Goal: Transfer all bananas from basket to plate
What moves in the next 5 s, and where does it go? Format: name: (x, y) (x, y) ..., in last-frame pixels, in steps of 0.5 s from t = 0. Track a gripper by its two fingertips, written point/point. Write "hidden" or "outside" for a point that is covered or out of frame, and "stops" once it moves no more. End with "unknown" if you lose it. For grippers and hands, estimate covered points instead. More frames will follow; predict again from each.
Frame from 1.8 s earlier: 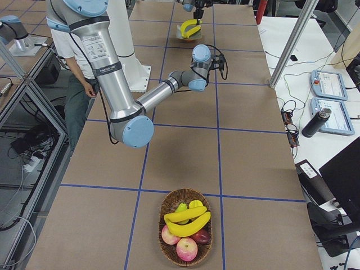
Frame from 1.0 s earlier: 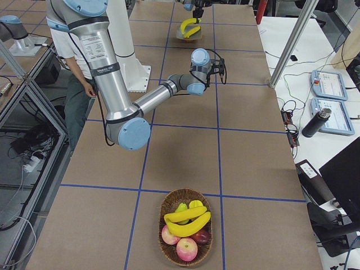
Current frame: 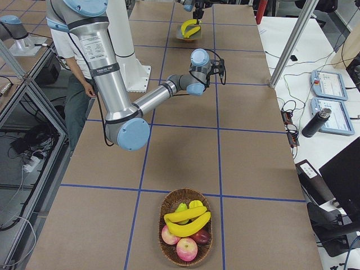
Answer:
robot's left gripper: (195, 24)/(198, 24) (196, 24)/(198, 24) (195, 24)/(198, 24) (195, 22)/(200, 21) (200, 15)/(204, 13) (204, 11)/(207, 8) (208, 10)/(212, 7) (215, 5)/(218, 3) (219, 2)/(220, 3) (219, 2)/(219, 3) (216, 1)/(216, 2)
robot's right gripper: (209, 69)/(209, 83) (209, 69)/(209, 84) (209, 70)/(208, 84) (208, 71)/(207, 86) (210, 80)/(208, 95) (216, 110)/(214, 126) (208, 151)/(206, 170) (193, 177)/(191, 197) (183, 195)/(183, 215) (179, 203)/(179, 223) (185, 206)/(185, 219)

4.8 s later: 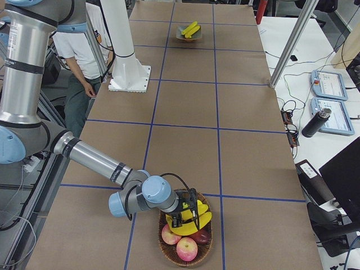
yellow banana: (187, 214) (187, 214) (186, 214) (185, 214) (184, 214) (183, 214) (184, 213) (186, 211) (185, 210) (185, 200) (192, 174)
large yellow banana: (190, 227) (191, 226) (192, 225) (192, 224) (192, 223) (193, 223) (194, 222) (195, 220) (194, 221) (194, 219) (196, 216)
green pear: (182, 211) (182, 210) (182, 209) (182, 208) (183, 206) (183, 205) (184, 203) (184, 201) stops
robot's right gripper: (182, 206)/(182, 221) (187, 208)/(187, 215) (187, 208)/(187, 214) (188, 201)/(188, 216) (195, 194)/(196, 213) (200, 197)/(202, 214) (198, 203)/(202, 219) (204, 203)/(206, 211) (205, 196)/(207, 204) (205, 192)/(207, 201) (213, 165)/(215, 174)

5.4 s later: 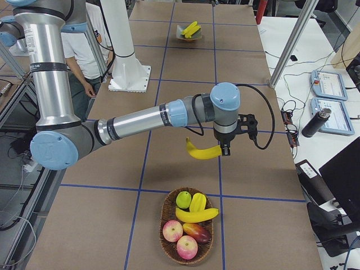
yellow banana: (203, 152) (209, 119) (215, 88) (219, 77) (222, 67) (225, 59) (225, 54) (223, 52) (222, 50) stops
robot's left gripper: (215, 5)/(218, 3) (221, 10)/(226, 6) (225, 18)/(233, 13) (219, 28)/(229, 24) (215, 37)/(225, 33) (213, 43)/(223, 39) (213, 45)/(223, 40) (216, 47)/(226, 42) (217, 47)/(227, 42) (218, 48)/(225, 45) (219, 48)/(224, 46)
robot's right gripper: (224, 147)/(225, 154) (234, 113)/(233, 119) (232, 87)/(229, 93) (233, 76)/(229, 81) (233, 68)/(228, 72) (235, 63)/(229, 66) (232, 59)/(227, 62) (229, 56)/(223, 59) (228, 55)/(222, 58) stops

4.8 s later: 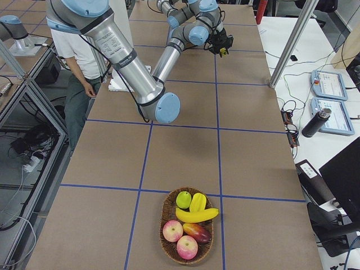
yellow banana: (222, 49) (220, 47) (218, 44) (212, 28) hidden hidden (190, 20) (189, 21) (188, 21) (187, 22) (186, 24)
robot's left gripper: (219, 48)/(224, 46) (219, 48)/(224, 46) (218, 44)/(222, 42) (210, 35)/(213, 33) (201, 24)/(203, 25) (196, 18)/(197, 20) (193, 18)/(195, 19) (191, 17)/(193, 18) (191, 18)/(192, 19) (190, 20)/(191, 21) (188, 22)/(189, 23)
robot's right gripper: (227, 54)/(221, 56) (228, 51)/(219, 55) (230, 50)/(216, 58) (228, 57)/(214, 66) (227, 67)/(215, 77) (227, 72)/(215, 82) (227, 73)/(216, 83) (227, 73)/(216, 83) (227, 72)/(216, 83) (226, 75)/(216, 86) (227, 78)/(218, 89)

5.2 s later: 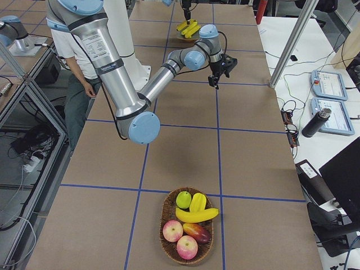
robot's left gripper: (188, 22)/(189, 23) (187, 20)/(189, 22) (190, 16)/(192, 18) (196, 13)/(199, 14) (200, 14)/(202, 15) stops
robot's right gripper: (227, 78)/(218, 89) (228, 77)/(218, 88) (230, 84)/(221, 95) (224, 113)/(218, 126) (216, 149)/(214, 165) (209, 184)/(211, 203) (210, 199)/(214, 218) (210, 204)/(213, 221) (206, 204)/(210, 220) (205, 209)/(208, 218) (205, 210)/(209, 218)

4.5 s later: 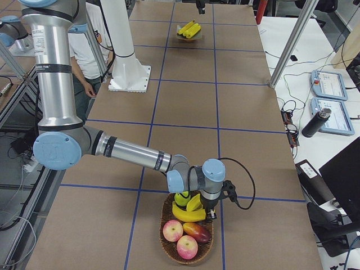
large yellow banana: (192, 215) (194, 212) (196, 209) (201, 198) (215, 162) (216, 129) (218, 95) (221, 71) (223, 64) (224, 60) (225, 56)
robot's left gripper: (201, 13)/(204, 13) (201, 13)/(204, 13) (201, 12)/(204, 12) (201, 13)/(204, 13) (206, 14)/(210, 13) (213, 17)/(219, 15) (216, 26)/(224, 23) (218, 35)/(227, 31) (221, 39)/(231, 34) (224, 41)/(233, 35) (224, 43)/(233, 36)
robot's right gripper: (205, 209)/(208, 218) (206, 210)/(209, 218) (211, 209)/(215, 218) (216, 193)/(219, 202) (231, 157)/(231, 166) (233, 113)/(231, 119) (228, 85)/(224, 90) (227, 73)/(222, 77) (228, 66)/(222, 69) (229, 60)/(223, 63) (229, 57)/(222, 60)

